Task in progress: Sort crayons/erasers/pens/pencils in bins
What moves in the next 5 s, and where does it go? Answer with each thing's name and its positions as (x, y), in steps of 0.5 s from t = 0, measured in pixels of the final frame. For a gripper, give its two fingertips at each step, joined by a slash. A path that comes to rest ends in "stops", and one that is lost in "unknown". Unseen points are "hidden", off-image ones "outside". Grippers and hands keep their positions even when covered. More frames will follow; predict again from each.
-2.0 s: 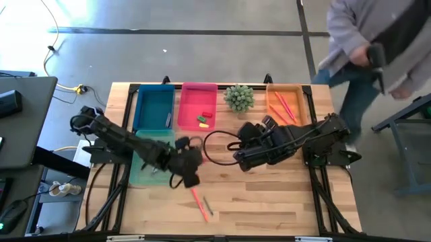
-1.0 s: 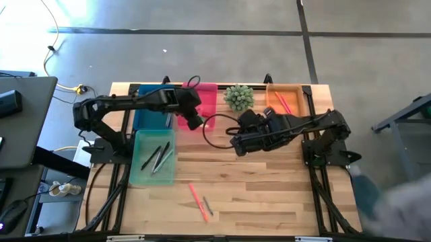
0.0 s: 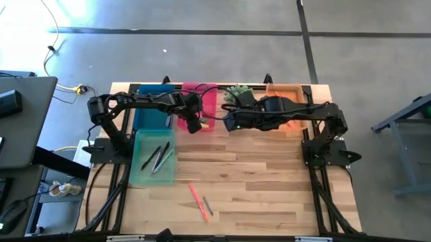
robot's left gripper: (194, 117)/(196, 119) (195, 114)/(197, 119) (193, 101)/(196, 109) (188, 107)/(191, 114) (179, 128)/(183, 134) (173, 146)/(178, 152) (160, 166)/(166, 172) (146, 172)/(152, 178) (141, 177)/(146, 183) (141, 177)/(146, 184) (135, 171)/(140, 178)
robot's right gripper: (236, 111)/(243, 107) (233, 116)/(240, 113) (231, 120)/(238, 117) (232, 121)/(238, 117) (231, 130)/(237, 125) (221, 138)/(227, 134) (214, 164)/(219, 159) (209, 185)/(214, 180) (198, 201)/(203, 197) (192, 209)/(197, 204) (187, 203)/(192, 198)

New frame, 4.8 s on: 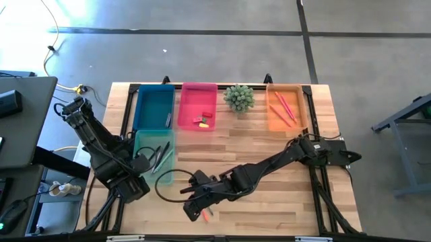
robot's right gripper: (186, 205)/(191, 200) (185, 202)/(190, 198) (190, 202)/(195, 197) (200, 207)/(205, 202) (205, 206)/(211, 203) (206, 207)/(212, 204) (207, 207)/(213, 204) (210, 205)/(216, 203) (214, 204)/(218, 203) stops

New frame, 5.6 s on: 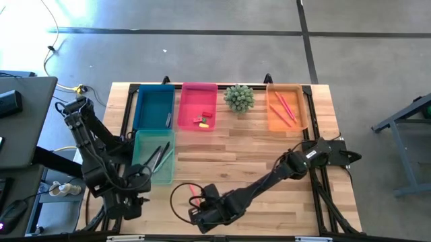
gray crayon: hidden hidden (177, 209) (177, 212) (178, 213) (179, 213) (179, 205) (180, 194) hidden hidden hidden
robot's left gripper: (149, 190)/(149, 200) (160, 203)/(158, 213) (170, 207)/(166, 216) (179, 206)/(175, 216) (179, 212)/(175, 220) (180, 213)/(179, 214) (180, 210)/(180, 211) (172, 170)/(172, 171) (156, 123)/(157, 123) (151, 110)/(151, 111) (156, 109)/(157, 109)
robot's right gripper: (202, 206)/(203, 205) (184, 205)/(185, 205) (177, 208)/(177, 208) (179, 215)/(179, 215) (180, 215)/(180, 214) (180, 215)/(180, 215) (179, 215)/(180, 212) (185, 202)/(189, 192) (191, 185)/(194, 176) (197, 170)/(201, 161) (198, 167)/(202, 159)

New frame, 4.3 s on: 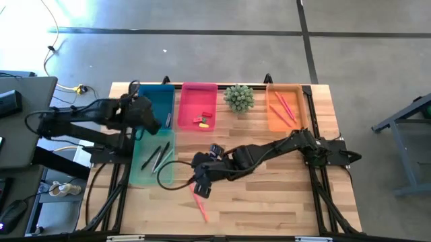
gray crayon: hidden hidden hidden hidden (160, 108) (157, 103) (153, 97) stops
robot's left gripper: (152, 110)/(152, 110) (155, 108)/(156, 109) (157, 113)/(158, 114) (156, 114)/(160, 118) (154, 119)/(159, 123) (156, 136)/(160, 141) (156, 142)/(159, 148) (156, 140)/(160, 146) (164, 148)/(167, 154) (183, 170)/(182, 177) (198, 182)/(195, 190)
robot's right gripper: (195, 175)/(198, 166) (198, 167)/(202, 159) (201, 167)/(205, 158) (201, 165)/(205, 158) (190, 173)/(196, 166) (178, 186)/(182, 179) (192, 199)/(196, 194) (195, 209)/(200, 205) (218, 192)/(223, 188) (227, 176)/(232, 172) (227, 160)/(232, 155)

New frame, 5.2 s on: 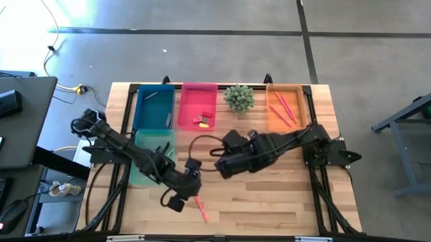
coral pink pencil: (199, 203) (199, 203) (199, 203) hidden hidden (200, 201) (205, 197) (219, 185) (238, 168) (247, 155) (247, 140)
robot's left gripper: (201, 186)/(197, 194) (201, 200)/(197, 207) (201, 202)/(196, 209) (200, 199)/(196, 205) (201, 196)/(199, 199) (199, 198)/(199, 198) (202, 199)/(202, 199) (222, 188)/(222, 188) (240, 169)/(240, 169) (246, 156)/(246, 156) (247, 140)/(247, 140)
robot's right gripper: (227, 152)/(232, 147) (229, 135)/(235, 130) (229, 132)/(235, 128) (229, 132)/(235, 128) (230, 136)/(235, 132) (240, 133)/(245, 128) (254, 141)/(258, 134) (260, 154)/(262, 146) (266, 158)/(268, 149) (267, 154)/(269, 145) (260, 142)/(263, 134)

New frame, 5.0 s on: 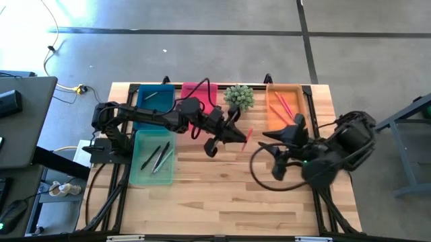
coral pink pencil: (247, 140) (248, 136) (247, 135) (245, 126) hidden hidden hidden (285, 107) (284, 104) (284, 106) (284, 110)
robot's left gripper: (247, 140)/(247, 140) (247, 138)/(247, 138) (247, 137)/(247, 137) (250, 130)/(249, 135) (242, 107)/(240, 113) (230, 95)/(230, 101) (222, 86)/(223, 92) (221, 83)/(222, 88) (221, 84)/(222, 89) (213, 81)/(214, 86) (197, 92)/(197, 97)
robot's right gripper: (260, 142)/(263, 134) (245, 133)/(250, 126) (246, 129)/(246, 129) (244, 123)/(244, 123) (246, 110)/(246, 110) (247, 101)/(247, 101) (262, 98)/(262, 97) (274, 95)/(275, 95) (282, 96)/(283, 96) (281, 102)/(282, 101) (278, 96)/(282, 93)

